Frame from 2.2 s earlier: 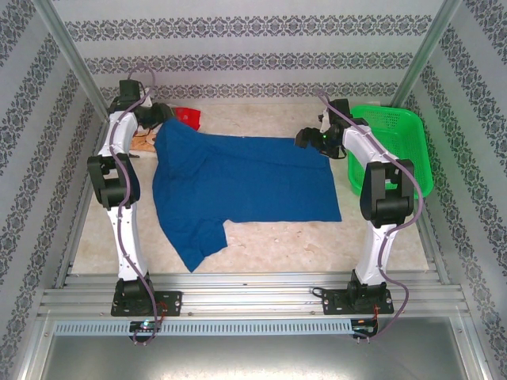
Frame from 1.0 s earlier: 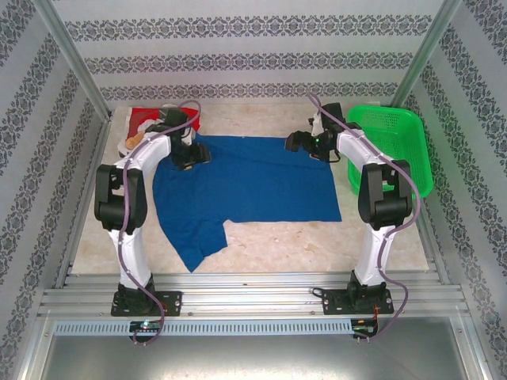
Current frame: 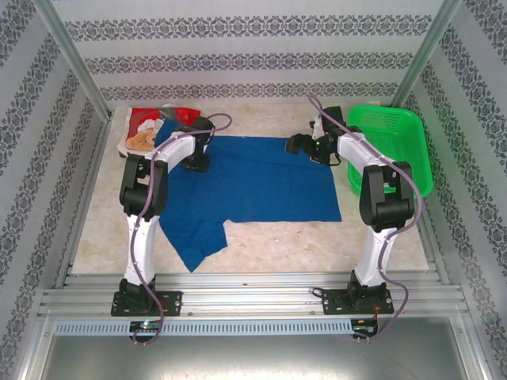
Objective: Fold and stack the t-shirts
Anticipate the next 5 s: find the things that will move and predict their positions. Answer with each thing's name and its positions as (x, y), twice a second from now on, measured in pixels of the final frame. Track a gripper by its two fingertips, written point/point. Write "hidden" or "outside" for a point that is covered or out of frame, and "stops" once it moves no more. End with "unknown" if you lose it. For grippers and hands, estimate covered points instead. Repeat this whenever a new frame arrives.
robot's left gripper: (191, 168)/(197, 170) (193, 158)/(194, 158) (194, 154)/(194, 154) (198, 162)/(199, 162) (205, 172)/(206, 172) (199, 169)/(213, 162) (159, 126)/(168, 117) (168, 136)/(175, 128) (169, 143)/(176, 135) (171, 133)/(171, 133) (153, 123)/(155, 122)

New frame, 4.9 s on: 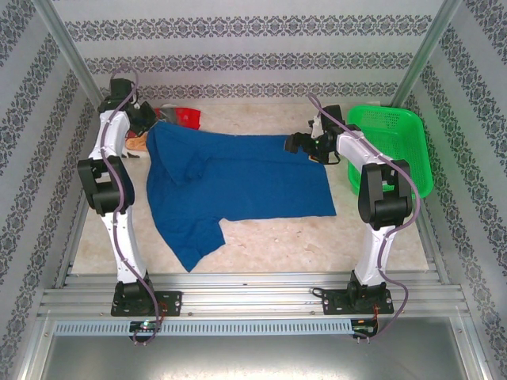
robot's left gripper: (154, 122)/(154, 122) (146, 126)/(157, 117) (196, 163)/(209, 163) (196, 176)/(205, 177) (198, 173)/(204, 174) (208, 179)/(208, 179) (211, 180)/(211, 180) (202, 177)/(220, 178) (176, 245)/(192, 238) (178, 275)/(188, 271) (186, 271)/(194, 267)
robot's right gripper: (288, 149)/(309, 157) (288, 150)/(309, 158) (288, 150)/(308, 158) (288, 146)/(308, 155) (288, 149)/(308, 157) (288, 149)/(308, 157) (287, 149)/(308, 157) (289, 157)/(310, 166) (296, 204)/(322, 214) (299, 204)/(324, 214) (300, 202)/(325, 211)

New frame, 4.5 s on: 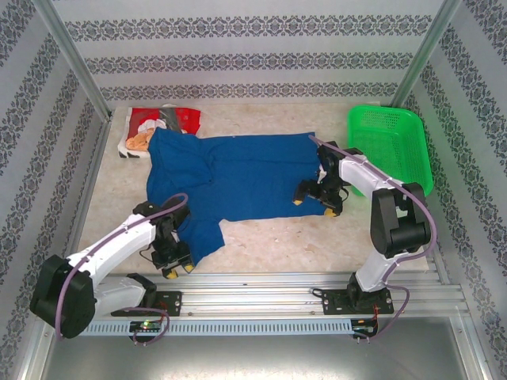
blue t-shirt: (226, 182) (226, 182) (226, 182) (226, 181) (227, 181) (228, 180) (229, 180) (229, 180) (231, 183) (233, 182) (235, 177)
robot's left gripper: (178, 275)/(188, 271) (186, 271)/(194, 267) (186, 272)/(192, 269) (189, 259)/(189, 258) (185, 243)/(185, 243) (182, 238)/(182, 238) (180, 238)/(180, 238) (177, 236)/(177, 236) (167, 232)/(168, 232) (163, 221)/(163, 221) (160, 185)/(160, 185)
robot's right gripper: (299, 204)/(324, 214) (300, 202)/(325, 211) (302, 201)/(327, 211) (314, 201)/(337, 212) (319, 206)/(336, 214) (323, 208)/(338, 215) (327, 209)/(342, 216) (329, 211)/(336, 214) (335, 213)/(336, 214) (338, 216)/(338, 217) (332, 193)/(332, 194)

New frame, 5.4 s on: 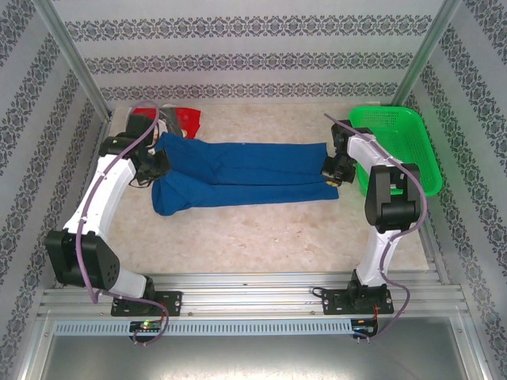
robot's left gripper: (162, 173)/(162, 173) (166, 163)/(166, 163) (167, 152)/(167, 152) (167, 151)/(168, 151) (172, 149)/(172, 149) (175, 143)/(175, 143) (179, 144)/(179, 143) (171, 139)/(187, 135) (150, 191)/(168, 177) (161, 196)/(169, 188) (143, 206)/(143, 205)
robot's right gripper: (332, 184)/(332, 184) (332, 177)/(333, 177) (333, 175)/(333, 175) (333, 167)/(333, 167) (329, 163)/(333, 165) (318, 141)/(338, 151) (303, 141)/(324, 150) (292, 150)/(314, 159) (279, 167)/(301, 174) (278, 161)/(300, 169) (277, 161)/(300, 168)

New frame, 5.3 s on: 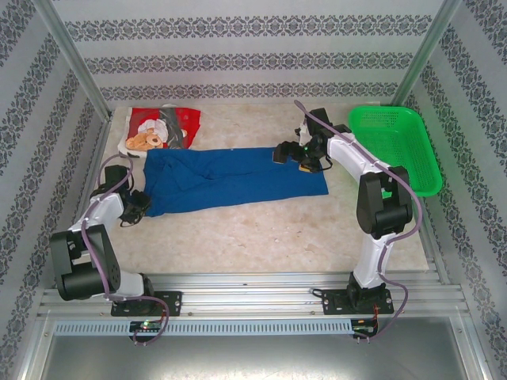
robot's left gripper: (143, 212)/(147, 207) (152, 183)/(164, 173) (181, 190)/(188, 182) (186, 184)/(186, 184) (184, 175)/(189, 169) (183, 191)/(189, 183) (186, 186)/(187, 184) (188, 166)/(189, 165) (194, 159)/(196, 158) (198, 156)/(200, 153) (201, 153)/(210, 145)

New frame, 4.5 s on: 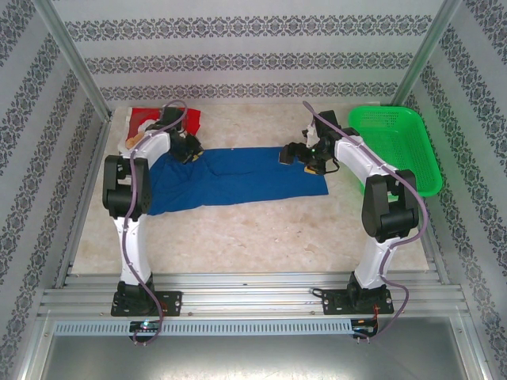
blue t-shirt: (228, 177) (228, 177) (228, 177) (228, 177) (228, 177) (228, 177) (229, 178) (233, 181) (237, 184) (253, 182) (257, 181)
robot's left gripper: (198, 156)/(200, 153) (201, 153)/(210, 144) (184, 145)/(194, 135) (176, 169)/(177, 168) (167, 154)/(170, 152) (155, 150)/(164, 141) (172, 181)/(180, 175) (171, 177)/(179, 171) (187, 161)/(196, 158) (228, 140)/(237, 137) (244, 131)/(256, 127)
robot's right gripper: (282, 162)/(304, 170) (280, 163)/(302, 170) (278, 162)/(300, 170) (277, 161)/(299, 168) (277, 161)/(299, 168) (281, 163)/(304, 170) (280, 167)/(297, 171) (289, 187)/(302, 189) (282, 212)/(297, 215) (271, 226)/(286, 229) (234, 234)/(249, 240)

